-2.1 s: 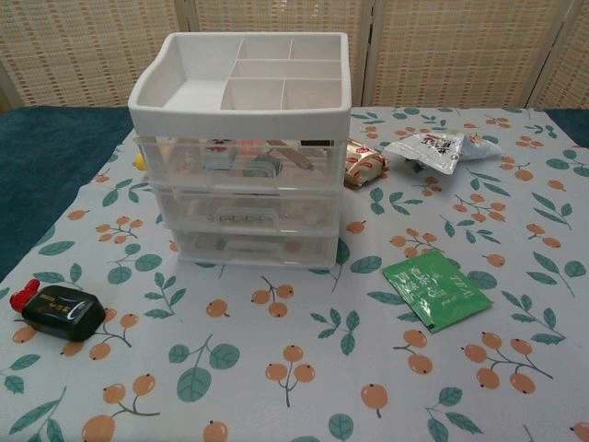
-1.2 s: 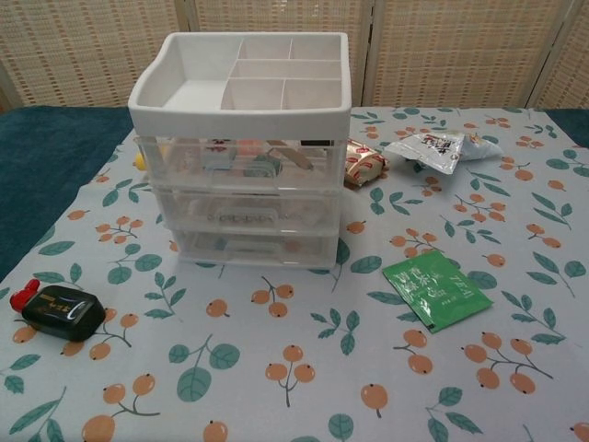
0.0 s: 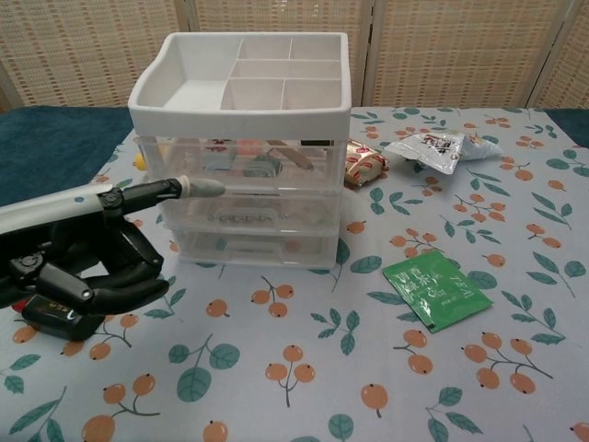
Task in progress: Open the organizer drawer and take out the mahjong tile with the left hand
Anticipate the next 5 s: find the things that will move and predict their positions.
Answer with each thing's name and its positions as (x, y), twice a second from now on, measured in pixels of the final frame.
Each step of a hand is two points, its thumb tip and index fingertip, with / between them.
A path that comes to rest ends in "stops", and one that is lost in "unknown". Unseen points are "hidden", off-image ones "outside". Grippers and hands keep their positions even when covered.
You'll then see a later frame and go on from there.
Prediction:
left robot hand: (165, 286)/(222, 190) (228, 269)/(259, 183) (260, 259)/(276, 186) (255, 251)/(272, 184) (251, 245)/(265, 180) (259, 233)/(275, 173) (262, 227)/(278, 175) (257, 228)/(276, 181) (241, 245)/(266, 195) (197, 260)/(228, 192) (149, 229)/(195, 161)

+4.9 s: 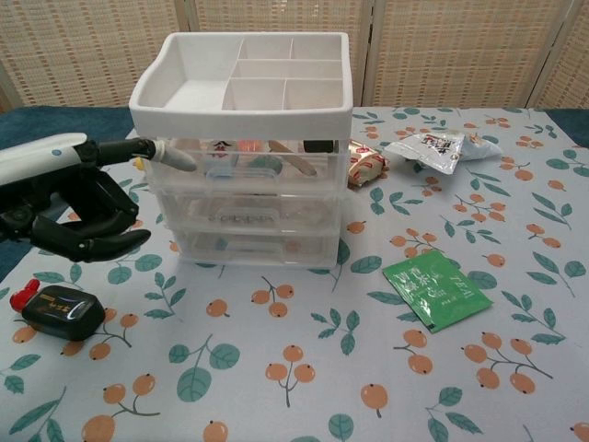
clear plastic drawer: (244, 161) (244, 161) (244, 162) (242, 168) (239, 176) (235, 185) (232, 193) (230, 198) (225, 205) stops
white and blue mahjong tile: (220, 157) (220, 157) (220, 158) (218, 163) (212, 171) (205, 183) (201, 194) (198, 199) (196, 208) stops
wooden stick: (292, 157) (292, 157) (292, 158) (290, 163) (287, 173) (283, 187) (282, 198) (282, 203) (280, 209) stops
black rubber cap: (318, 145) (318, 145) (319, 145) (318, 149) (316, 158) (315, 172) (314, 183) (314, 186) (307, 208) stops
left robot hand: (147, 235)/(193, 167) (158, 208)/(200, 139) (171, 213)/(212, 150) (176, 216)/(214, 168) (168, 221)/(205, 182) (155, 236)/(195, 196) (149, 249)/(191, 205) (144, 254)/(189, 210) (127, 257)/(187, 172) (91, 194)/(154, 124) (114, 138)/(163, 107)

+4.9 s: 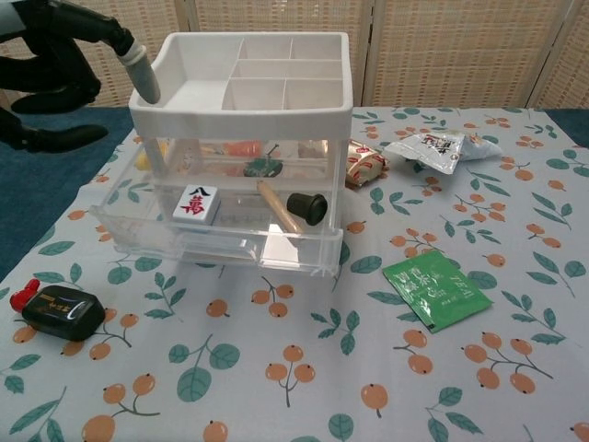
white and blue mahjong tile: (196, 208) (196, 208) (196, 208) (196, 208) (196, 208) (197, 209) (199, 210) (202, 211) (203, 202) (164, 158) (83, 139)
left robot hand: (104, 132)/(153, 99) (155, 164)/(202, 141) (179, 188)/(233, 169) (171, 203)/(237, 183) (169, 209)/(235, 193) (175, 215)/(235, 200) (179, 218)/(231, 206) (183, 219)/(224, 209) (186, 211)/(220, 197) (146, 173)/(180, 147) (66, 157)/(98, 125)

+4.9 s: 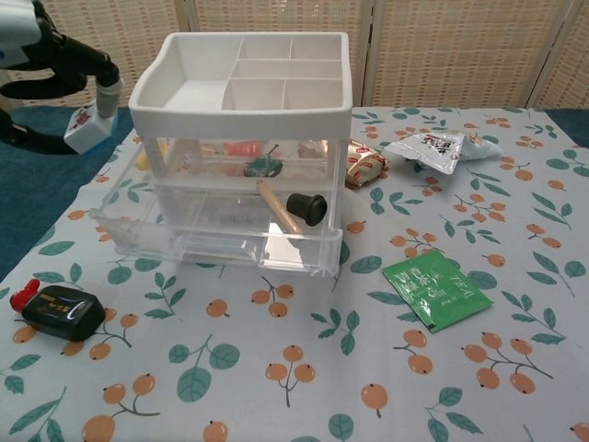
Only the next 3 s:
white and blue mahjong tile: (90, 128) (54, 184) (73, 209) (91, 250) (123, 267) (137, 278) (138, 281)
left robot hand: (73, 146)/(105, 113) (39, 202)/(69, 171) (59, 226)/(86, 195) (77, 264)/(102, 235) (93, 275)/(129, 239) (75, 260)/(116, 215) outside

